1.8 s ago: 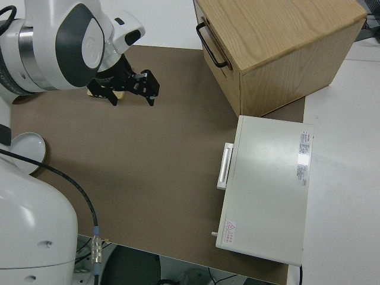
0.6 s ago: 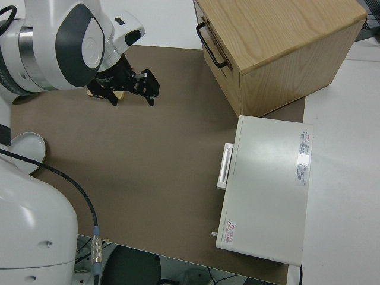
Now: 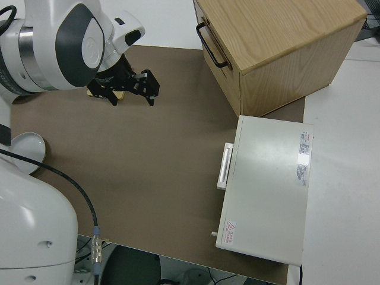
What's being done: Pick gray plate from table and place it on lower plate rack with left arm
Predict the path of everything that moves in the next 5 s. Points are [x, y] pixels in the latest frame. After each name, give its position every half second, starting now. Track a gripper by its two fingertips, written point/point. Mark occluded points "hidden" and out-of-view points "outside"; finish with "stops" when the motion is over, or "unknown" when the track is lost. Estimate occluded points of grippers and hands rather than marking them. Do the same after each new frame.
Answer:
gray plate: [26, 154] [26, 154] [26, 154] [26, 154] [26, 154] [27, 154] [31, 154] [26, 148] [15, 137] [4, 126] hidden
left gripper: outside outside outside outside outside [21, 153]/[7, 161] [21, 153]/[15, 157] outside outside outside outside

